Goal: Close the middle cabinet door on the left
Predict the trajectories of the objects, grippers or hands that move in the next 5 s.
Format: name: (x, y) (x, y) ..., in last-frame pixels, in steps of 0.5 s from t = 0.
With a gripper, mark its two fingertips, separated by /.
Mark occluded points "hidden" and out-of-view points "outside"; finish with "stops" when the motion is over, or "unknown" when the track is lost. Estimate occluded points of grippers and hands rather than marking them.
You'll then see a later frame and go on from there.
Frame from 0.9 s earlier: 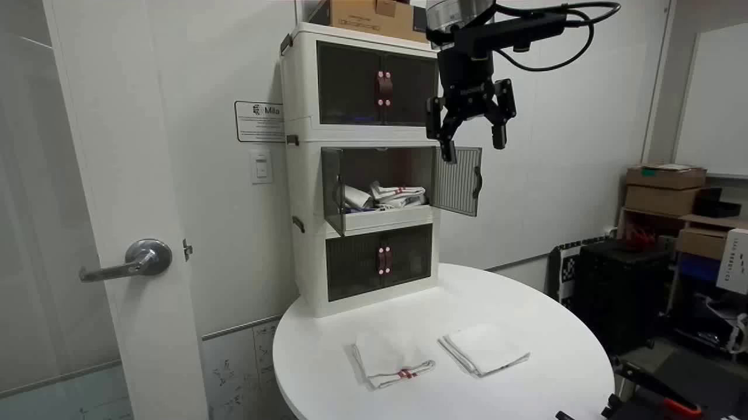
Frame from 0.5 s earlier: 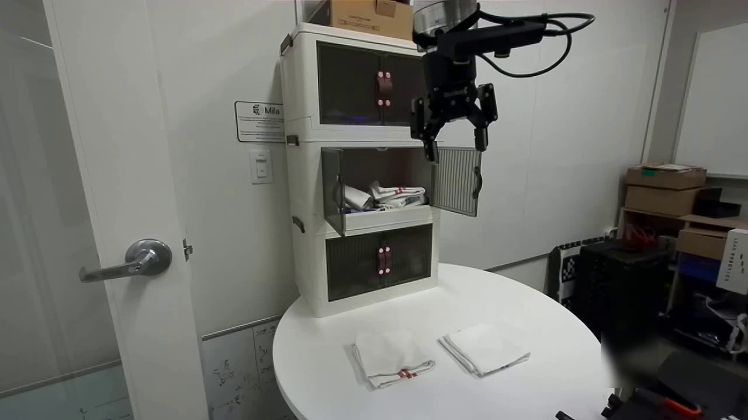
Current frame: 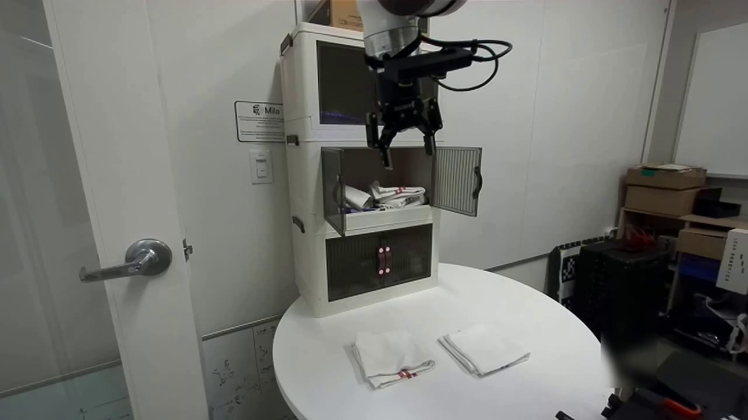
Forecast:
translucent ribbed cabinet door: (333, 188) (333, 188) (333, 188) (339, 187) (348, 185) (356, 183) stops
gripper: (429, 155)/(391, 168) (375, 151)/(338, 161) (361, 146)/(325, 156) (376, 146)/(343, 160) (394, 139)/(363, 154) (374, 142)/(341, 148) (376, 156)/(345, 161) (375, 162)/(346, 167) (374, 162)/(345, 167) (375, 153)/(340, 157) (432, 151)/(391, 157)

